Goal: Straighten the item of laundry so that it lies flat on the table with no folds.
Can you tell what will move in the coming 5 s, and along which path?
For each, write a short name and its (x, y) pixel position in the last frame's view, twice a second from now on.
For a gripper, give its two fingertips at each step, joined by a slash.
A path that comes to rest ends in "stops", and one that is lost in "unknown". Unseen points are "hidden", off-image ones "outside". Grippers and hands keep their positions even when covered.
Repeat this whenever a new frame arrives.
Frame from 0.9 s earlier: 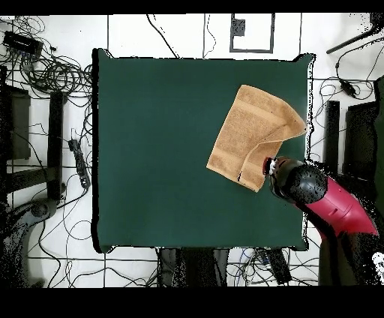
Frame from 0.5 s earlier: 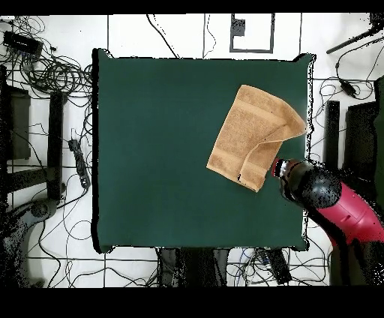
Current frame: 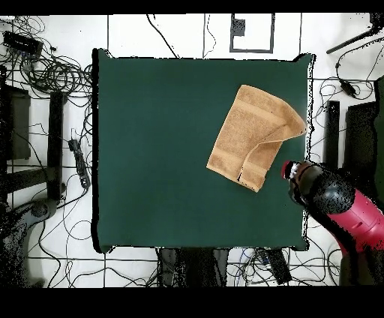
gripper: (291, 167)/(304, 170) (291, 167)/(304, 170) (290, 166)/(303, 170) (289, 159)/(302, 163) (282, 154)/(295, 157) (279, 150)/(292, 154) (276, 146)/(288, 151) (267, 147)/(279, 152) (262, 146)/(274, 152) (263, 145)/(274, 151) (266, 146)/(277, 153)

